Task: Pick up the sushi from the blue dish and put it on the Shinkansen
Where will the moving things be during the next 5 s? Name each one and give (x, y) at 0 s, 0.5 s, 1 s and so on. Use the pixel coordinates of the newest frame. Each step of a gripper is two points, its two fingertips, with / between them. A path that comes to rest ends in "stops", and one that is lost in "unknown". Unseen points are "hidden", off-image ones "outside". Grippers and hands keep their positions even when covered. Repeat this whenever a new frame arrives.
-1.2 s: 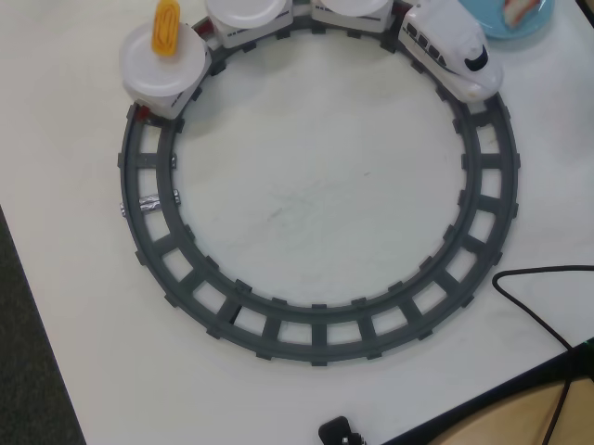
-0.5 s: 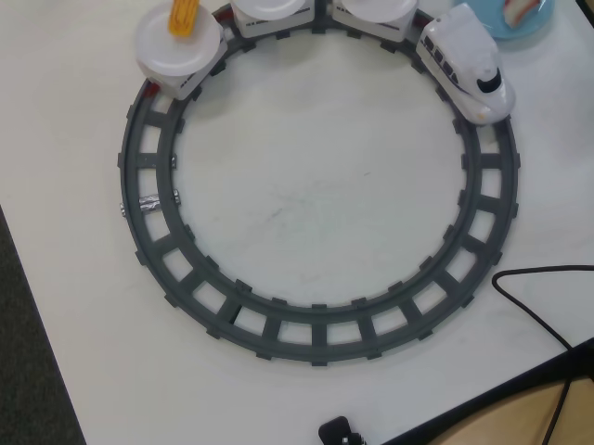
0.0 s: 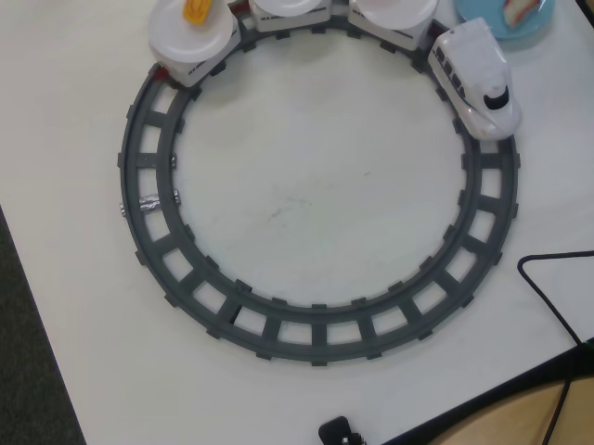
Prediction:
red and white octopus sushi: (521, 6) (521, 6) (521, 6) hidden hidden hidden hidden hidden hidden hidden (517, 77)
white toy Shinkansen locomotive: (476, 80) (484, 95) (490, 112) (494, 131) (497, 149) (499, 167) (498, 184) (495, 202) (489, 219) (482, 234) (472, 250)
train car with white plate: (394, 7) (410, 14) (426, 23) (442, 33) (454, 44) (467, 57) (477, 70) (486, 85) (493, 102) (499, 120) (503, 138)
train car with white plate: (291, 1) (307, 0) (324, 0) (342, 1) (359, 2) (376, 4) (393, 7) (409, 13) (425, 21) (439, 31) (452, 42)
train car with white plate: (194, 35) (207, 26) (223, 17) (239, 11) (256, 6) (273, 2) (290, 0) (306, 0) (322, 0) (339, 0) (357, 1)
orange salmon sushi: hidden hidden (416, 0) (433, 1) (449, 11) (463, 23) (476, 37) (487, 53) (496, 70) (504, 87) (510, 106)
yellow egg sushi: (199, 3) (212, 0) (228, 0) hidden hidden hidden hidden hidden hidden hidden hidden
white robot gripper: outside outside outside (505, 5)/(538, 11) (508, 5)/(535, 11) outside outside outside (506, 37)/(531, 46) (505, 56)/(530, 65) (503, 75)/(527, 84)

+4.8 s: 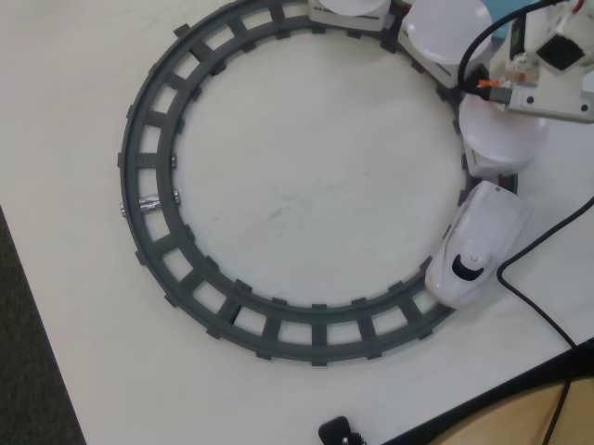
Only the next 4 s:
red and white octopus sushi: (520, 70) (512, 88) (509, 106) (514, 105) (514, 107) (511, 120) (508, 134) (508, 146) (509, 164)
white toy Shinkansen locomotive: (476, 244) (465, 259) (452, 274) (439, 287) (423, 299) (405, 308) (388, 317) (370, 323) (349, 327)
train car with white plate: (502, 131) (505, 149) (506, 167) (504, 184) (500, 201) (493, 217) (486, 234) (477, 250) (465, 265)
train car with white plate: (447, 37) (460, 48) (471, 61) (480, 76) (489, 91) (495, 108) (501, 124) (505, 142) (506, 161)
train car with white plate: (350, 1) (368, 2) (386, 6) (402, 11) (418, 18) (432, 27) (446, 36) (460, 47) (472, 61)
orange salmon sushi: (508, 98) (513, 118) (517, 138) (518, 157) (516, 175) (511, 194) (507, 213) (499, 232) (488, 250)
yellow egg sushi: hidden hidden hidden (428, 1) (448, 5) (462, 18) (476, 31) (488, 46) (499, 62)
white robot gripper: (505, 69)/(529, 77) (499, 86)/(524, 93) (496, 104)/(521, 111) (501, 103)/(526, 110) (501, 105)/(527, 111) (498, 119)/(524, 126) (495, 133)/(521, 140) (483, 158)/(513, 165) outside

